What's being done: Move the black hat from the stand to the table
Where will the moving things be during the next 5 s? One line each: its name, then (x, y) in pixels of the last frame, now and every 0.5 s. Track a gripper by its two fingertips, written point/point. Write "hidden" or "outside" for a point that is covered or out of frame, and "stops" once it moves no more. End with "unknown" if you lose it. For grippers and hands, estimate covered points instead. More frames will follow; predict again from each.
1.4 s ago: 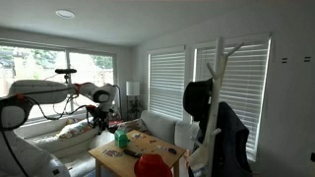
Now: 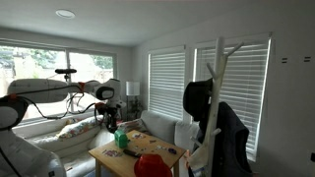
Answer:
gripper: (112, 131)/(109, 125) (127, 125)/(124, 120) (128, 125)/(125, 120) (142, 123)/(142, 117) (161, 118)/(162, 111) (166, 116)/(168, 110) (176, 111)/(177, 106) (180, 110)/(183, 104) (181, 109)/(183, 102) stops

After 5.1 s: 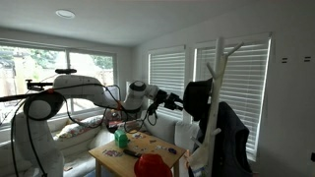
black hat: (198, 99) (198, 99) (199, 99) (198, 90) (193, 89) (185, 91) (177, 101) (169, 112) (162, 123) (160, 136) (159, 148)
gripper: (183, 109)/(185, 103) (184, 107)/(185, 105) (185, 106)/(185, 105) (185, 98)/(185, 97) (182, 94)/(182, 93) (173, 96)/(173, 96) (162, 109)/(162, 108) (153, 114)/(153, 114) (151, 121)/(151, 120) (149, 124)/(148, 123) (150, 124)/(149, 119)

